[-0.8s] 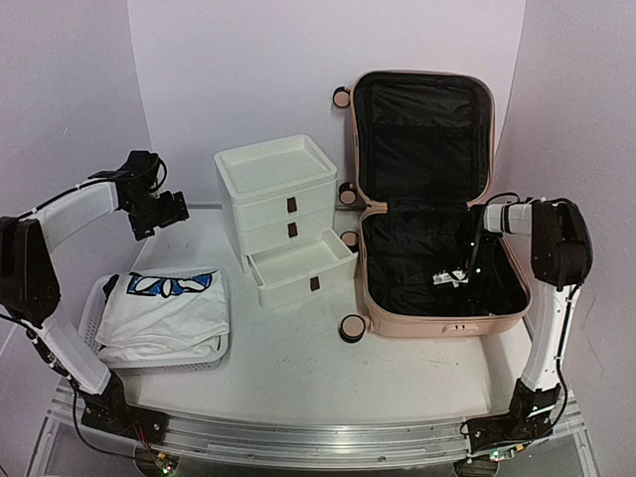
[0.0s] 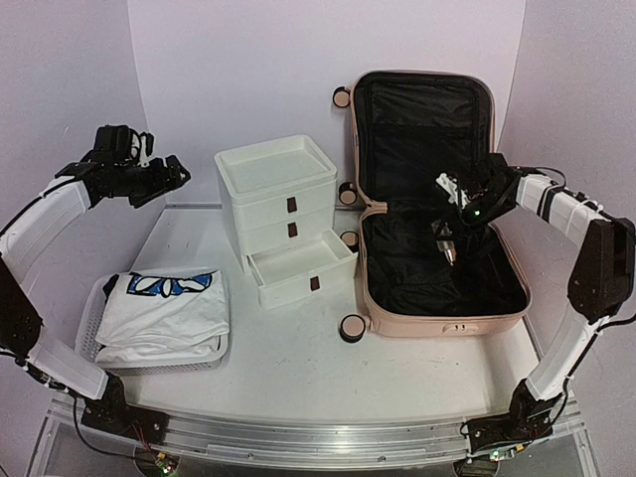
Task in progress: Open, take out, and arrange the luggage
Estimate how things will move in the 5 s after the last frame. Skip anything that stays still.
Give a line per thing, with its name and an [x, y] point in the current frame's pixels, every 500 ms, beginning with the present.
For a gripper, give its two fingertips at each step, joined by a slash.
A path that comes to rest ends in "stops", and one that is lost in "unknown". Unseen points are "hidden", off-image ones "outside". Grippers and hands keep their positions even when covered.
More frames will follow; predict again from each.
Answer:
small clear bottle: [444, 242] [340, 249] [317, 259] [303, 264] [301, 264] [301, 263] [301, 263] hidden hidden hidden hidden
white bottom drawer with brown tab: [301, 267] [301, 267] [301, 267] [301, 267] [301, 267] [299, 265] [294, 258] [286, 246] [282, 239] stops
robot's left gripper: [159, 190]/[189, 176] [188, 177]/[211, 165] [196, 191]/[218, 182] [192, 190]/[216, 184] [193, 193]/[217, 188] [194, 194]/[218, 187] [194, 194]/[218, 187] [194, 194]/[218, 187] [194, 194]/[218, 187] [192, 193]/[216, 188] [192, 187]/[221, 180]
robot's right gripper: [436, 237]/[444, 233] [336, 262]/[337, 247] [300, 264]/[297, 251] [294, 273]/[298, 237] [294, 283]/[326, 266] [306, 292]/[342, 281] [296, 278]/[331, 269] [279, 262]/[312, 254] [271, 255]/[304, 247] [292, 252]/[328, 239] [379, 287]/[415, 266]

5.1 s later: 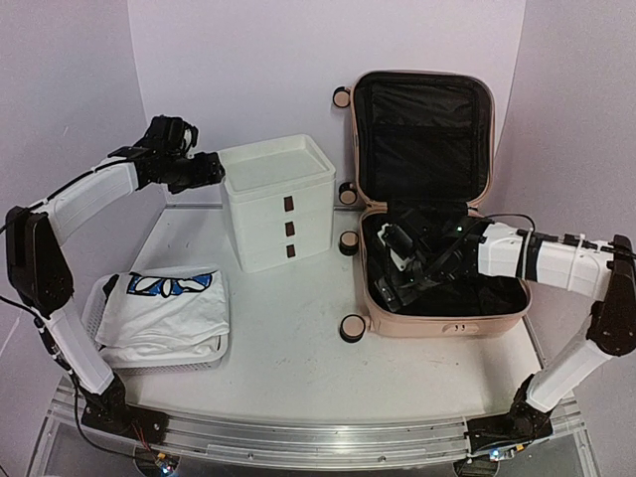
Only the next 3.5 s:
white bottom drawer with brown tab: [281, 238] [281, 239] [279, 240] [265, 241] [235, 240] [204, 239] stops
white three-drawer organizer: [277, 202] [277, 202] [275, 203] [261, 205] [230, 204] [197, 203] stops
robot's left gripper: [194, 181]/[224, 174] [208, 172]/[235, 168] [209, 174]/[224, 172] [203, 173]/[210, 172] [171, 174]/[178, 174] [129, 183]/[140, 181] [125, 180]/[156, 175] [151, 130]/[183, 131]
robot's right gripper: [385, 295]/[422, 273] [423, 296]/[461, 275] [451, 304]/[488, 281] [464, 302]/[502, 279] [466, 304]/[504, 282] [461, 306]/[500, 285] [447, 300]/[487, 280] [477, 252]/[519, 249]

